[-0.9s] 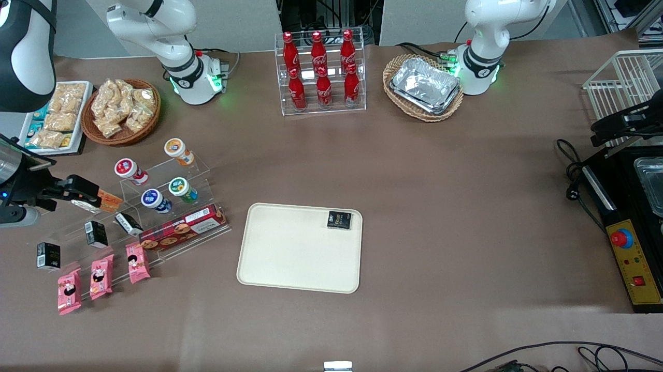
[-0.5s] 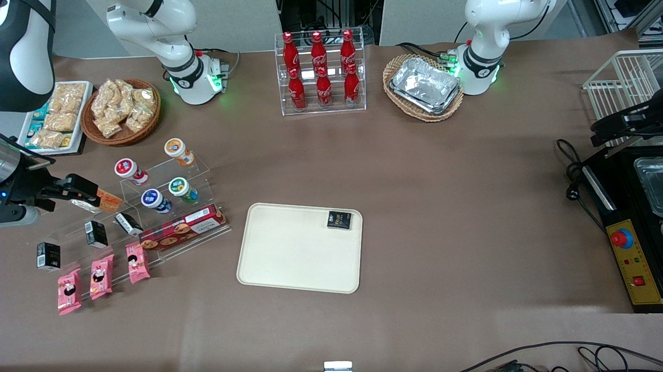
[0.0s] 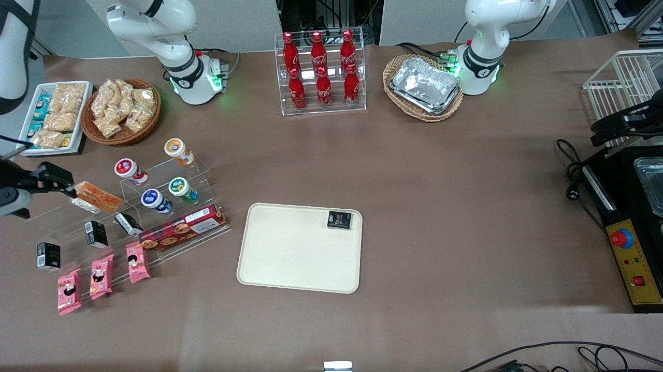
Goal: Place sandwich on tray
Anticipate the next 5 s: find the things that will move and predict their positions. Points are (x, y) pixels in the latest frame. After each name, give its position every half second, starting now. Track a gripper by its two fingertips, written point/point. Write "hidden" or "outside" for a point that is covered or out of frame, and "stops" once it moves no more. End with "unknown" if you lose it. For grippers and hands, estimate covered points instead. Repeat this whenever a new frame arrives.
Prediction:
wrapped sandwich: (95, 197) (95, 197) (95, 197) (95, 197) (95, 197) (95, 198) (95, 200) (89, 203) (83, 198) (105, 209) (185, 236)
black robot gripper: (73, 179)/(76, 193) (52, 164)/(59, 180) (53, 158)/(62, 174) (71, 163)/(77, 179) (81, 168)/(86, 183) (91, 170)/(91, 187) (97, 171)/(89, 191) (88, 181)/(72, 207) (73, 183)/(59, 206) (97, 192)/(81, 218) (181, 214)/(164, 243)

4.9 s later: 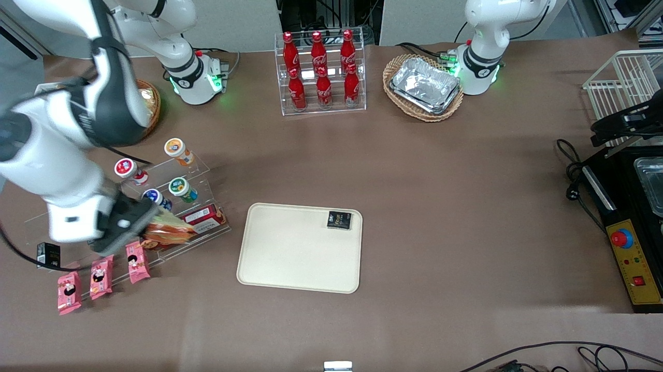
wrapped sandwich: (166, 229) (239, 256) (259, 259) (279, 261) (290, 263) stops
black robot gripper: (159, 209)/(142, 237) (247, 227)/(229, 263) (274, 231)/(258, 264) (300, 234)/(287, 266) (317, 237)/(304, 270) (318, 239)/(302, 273) (313, 237)/(295, 272) (305, 231)/(285, 266) (290, 220)/(270, 254) (246, 191)/(234, 218) (203, 162)/(198, 183)

